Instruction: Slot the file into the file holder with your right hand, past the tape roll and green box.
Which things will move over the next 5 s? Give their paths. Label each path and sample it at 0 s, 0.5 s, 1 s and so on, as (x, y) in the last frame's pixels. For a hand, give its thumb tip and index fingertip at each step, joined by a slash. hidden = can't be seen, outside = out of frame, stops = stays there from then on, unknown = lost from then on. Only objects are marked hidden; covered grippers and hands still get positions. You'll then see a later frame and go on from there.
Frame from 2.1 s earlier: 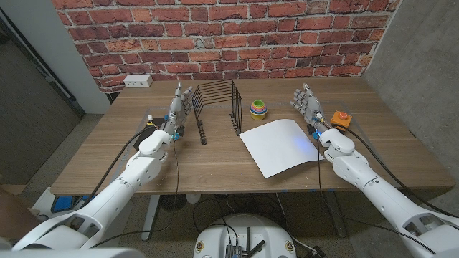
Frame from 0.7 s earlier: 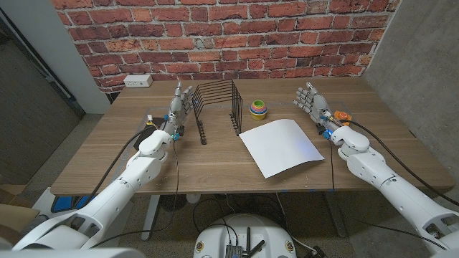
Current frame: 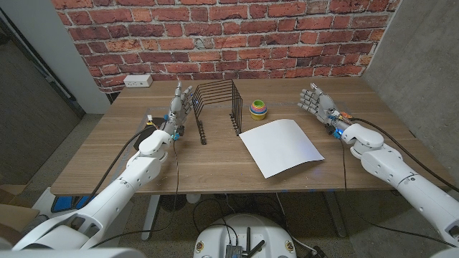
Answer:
right robot hand: (312, 84)/(302, 90) (314, 87)/(306, 95) (317, 90)/(308, 99) (318, 91)/(309, 104) (318, 94)/(310, 107) (317, 96)/(309, 110) (314, 97)/(306, 113) (311, 99)/(302, 115) (309, 101)/(301, 118) (307, 103)/(299, 121) (306, 105)/(299, 123)

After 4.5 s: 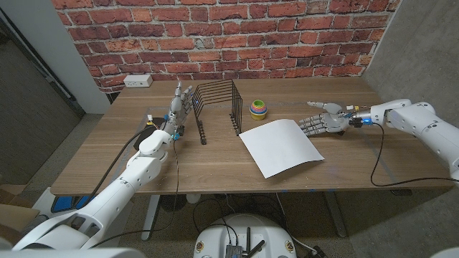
right robot hand: (307, 103)/(299, 121) (306, 105)/(299, 123) (304, 108)/(299, 125) (301, 109)/(299, 126) (299, 111)/(298, 126) (297, 115)/(298, 127) (296, 117)/(298, 127) (296, 119)/(297, 127) stops

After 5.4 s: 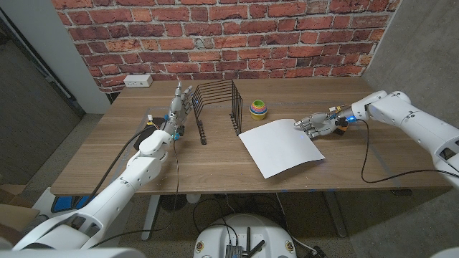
white paper sheet: (280, 146) (281, 146) (281, 146) (282, 145) (283, 145) (284, 144) (285, 143) (286, 141) (286, 139) (286, 137) (285, 134)
right robot hand: (294, 125)/(296, 128) (293, 127)/(296, 129) (293, 129)/(296, 130) (293, 129)/(296, 130) (295, 128)/(297, 129) (296, 127)/(299, 128) (297, 125)/(299, 126) (297, 123)/(299, 123) (297, 120)/(299, 120) (297, 116)/(299, 115) (297, 112)/(300, 110)

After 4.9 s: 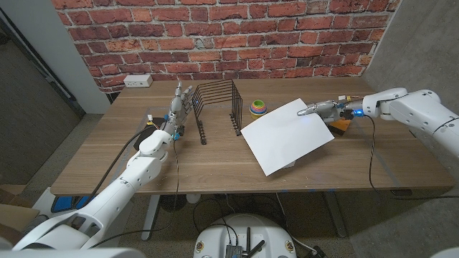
white paper sheet: (285, 135) (283, 130) (280, 124) (277, 119) (274, 113) (272, 108) (267, 102) (263, 96) (257, 90) (251, 84) (245, 78)
right robot hand: (298, 113)/(300, 112) (296, 108)/(299, 105) (295, 103)/(297, 99) (293, 98)/(296, 93) (292, 94)/(296, 88) (291, 90)/(295, 83) (288, 85)/(293, 78) (285, 80)/(290, 72) (281, 74)/(287, 65) (276, 67)/(282, 58) (271, 62)/(278, 54)

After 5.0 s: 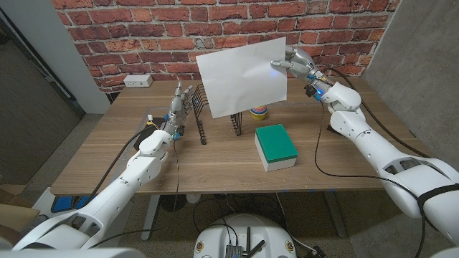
white paper sheet: (245, 78) (240, 73) (236, 69) (233, 64) (231, 60) (229, 59) (228, 58) (226, 56) (224, 57) stops
right robot hand: (271, 62)/(278, 54) (267, 59)/(274, 51) (263, 56)/(271, 47) (260, 52)/(269, 43) (258, 48)/(267, 39) (256, 47)/(265, 39) (253, 47)/(263, 39) (251, 45)/(260, 38) (249, 46)/(258, 39) (247, 47)/(256, 41) (246, 48)/(254, 44)

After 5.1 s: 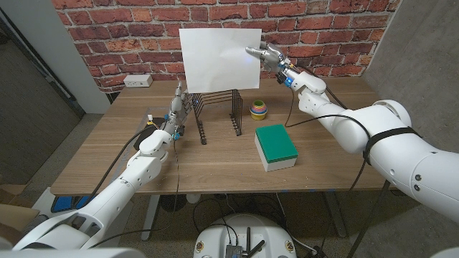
white paper sheet: (222, 59) (221, 61) (221, 61) (219, 64) (217, 68) (217, 70) (217, 73) (217, 75) (216, 76) (216, 79) (216, 81)
right robot hand: (245, 49)/(253, 44) (245, 50)/(252, 46) (245, 52)/(252, 47) (243, 54)/(250, 50) (241, 58)/(248, 54) (241, 60)/(248, 56) (240, 62)/(247, 58) (240, 64)/(247, 59) (239, 66)/(246, 62) (239, 69)/(246, 64) (239, 71)/(246, 67)

